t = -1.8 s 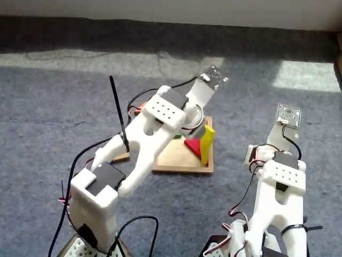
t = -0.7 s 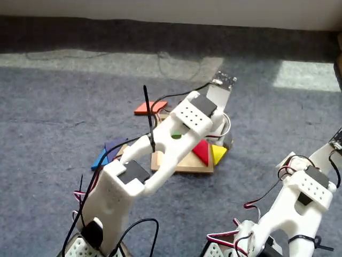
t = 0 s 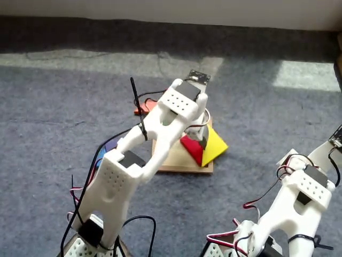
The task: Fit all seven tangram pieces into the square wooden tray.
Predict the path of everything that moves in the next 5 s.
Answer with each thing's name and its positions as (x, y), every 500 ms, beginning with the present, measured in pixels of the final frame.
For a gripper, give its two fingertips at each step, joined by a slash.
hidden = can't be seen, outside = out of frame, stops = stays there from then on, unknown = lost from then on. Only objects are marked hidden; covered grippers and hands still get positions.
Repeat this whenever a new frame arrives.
yellow large triangle: (213, 146) (212, 145) (212, 145) (211, 146) (211, 148) (214, 150) (215, 151) (221, 158) (222, 156) stops
red large triangle: (194, 143) (194, 143) (194, 143) (194, 144) (193, 144) (188, 152) (187, 154) (188, 153) (194, 147) (198, 144) (202, 141)
left gripper: (204, 149)/(193, 143) (170, 143)/(158, 141) (136, 137)/(123, 138) (105, 144)/(93, 147) (103, 153)/(90, 157) (103, 156)/(90, 160) stops
right gripper: (286, 171)/(294, 177) (265, 158)/(274, 161) (244, 145)/(254, 146) (228, 133)/(239, 133) (213, 135)/(223, 134) (196, 141)/(206, 138) (194, 134)/(205, 131) (182, 162)/(191, 157) (199, 149)/(209, 146) (196, 149)/(207, 145) (193, 149)/(204, 145)

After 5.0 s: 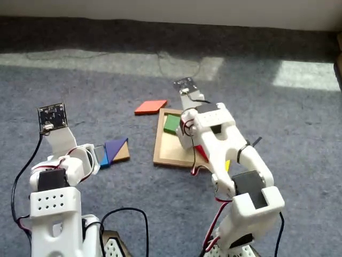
yellow large triangle: (223, 154) (223, 156) (222, 158) (211, 152) (196, 154) (189, 156) (184, 155) stops
left gripper: (103, 156)/(90, 161) (103, 156)/(90, 161) (103, 156)/(90, 161) (103, 156)/(90, 161) (103, 156)/(90, 161) (103, 156)/(90, 161) (103, 156)/(90, 161) (103, 156)/(90, 161) (111, 153)/(96, 153) (122, 148)/(103, 145) (134, 144)/(111, 136)
right gripper: (193, 149)/(204, 145) (202, 151)/(213, 147) (211, 153)/(221, 150) (197, 158)/(207, 153) (185, 155)/(195, 150) (194, 152)/(204, 148) (191, 157)/(201, 153) (202, 159)/(211, 156) (214, 163)/(224, 161) (226, 167)/(236, 167) (238, 171)/(248, 172)

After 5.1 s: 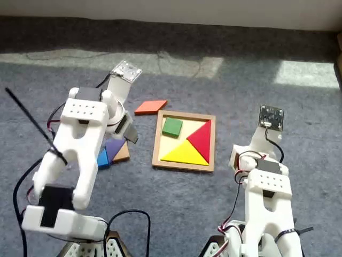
tan small triangle: (122, 153) (122, 154) (122, 155) (125, 154) (131, 153) (143, 145) (146, 144) (142, 148) (141, 150) (141, 148) (142, 139)
left gripper: (136, 143)/(112, 134) (137, 166)/(112, 151) (140, 170)/(114, 155) (132, 163)/(118, 153) (137, 159)/(125, 151) (146, 151)/(135, 144) (148, 150)/(134, 144) (150, 150)/(123, 145) (149, 152)/(123, 149) (149, 148)/(133, 145) (149, 140)/(136, 137)

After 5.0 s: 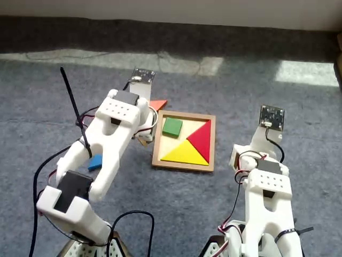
tan small triangle: (142, 139) (165, 131) (188, 122) (188, 123) (189, 125) stops
left gripper: (149, 140)/(136, 137) (171, 133)/(159, 129) (193, 125)/(183, 122) (195, 122)/(182, 120) (196, 120)/(181, 117) (198, 120)/(183, 117) (201, 120)/(185, 116) (193, 118)/(178, 114) (183, 117)/(168, 111) (190, 126)/(175, 120) (199, 129)/(184, 123)

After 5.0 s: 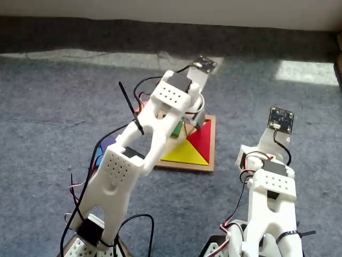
left gripper: (199, 129)/(184, 123) (200, 130)/(186, 124) (196, 132)/(183, 126) (159, 140)/(146, 137) (113, 150)/(100, 150) (88, 159)/(75, 162) (91, 165)/(78, 167) stops
right gripper: (245, 171)/(254, 174) (245, 171)/(254, 174) (245, 171)/(254, 174) (226, 158)/(236, 160) (202, 142)/(213, 142) (185, 129)/(196, 128) (182, 122)/(193, 121) (185, 118)/(195, 117) (185, 117)/(195, 117) (179, 124)/(189, 123) (170, 130)/(181, 127)

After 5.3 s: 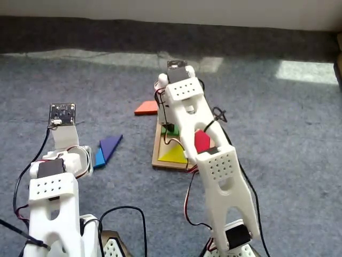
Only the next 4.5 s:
right gripper: (172, 131)/(182, 129) (180, 133)/(190, 130) (178, 132)/(188, 129) (178, 132)/(188, 129) (178, 132)/(189, 128) (178, 131)/(189, 128) (178, 130)/(189, 127) (177, 127)/(188, 126) (175, 119)/(186, 119) (179, 120)/(190, 122)

